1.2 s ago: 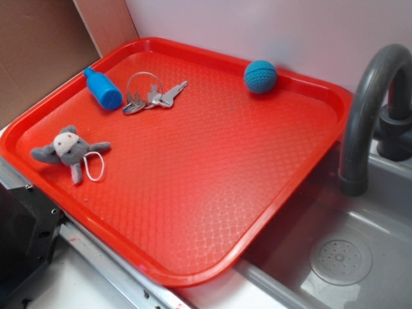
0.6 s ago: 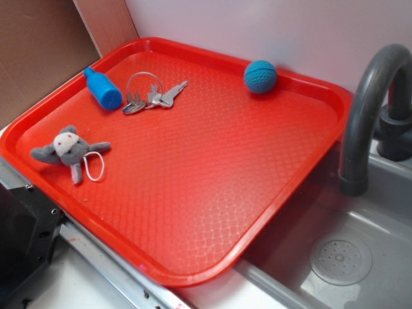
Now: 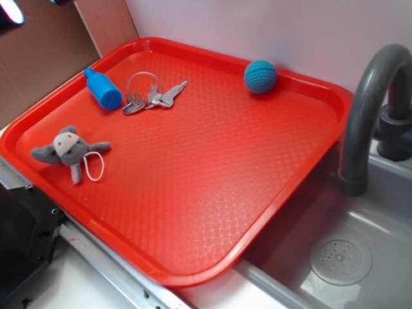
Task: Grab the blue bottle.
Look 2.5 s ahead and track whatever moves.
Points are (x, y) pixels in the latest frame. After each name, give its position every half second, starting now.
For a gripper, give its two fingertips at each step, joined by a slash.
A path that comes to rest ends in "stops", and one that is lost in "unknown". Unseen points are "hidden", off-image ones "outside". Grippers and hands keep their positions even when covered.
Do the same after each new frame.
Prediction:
robot's right gripper: (30, 32)/(79, 7) (58, 54)/(95, 23) (73, 72)/(103, 43) (81, 95)/(111, 70) (91, 109)/(118, 87) (93, 108)/(119, 88)

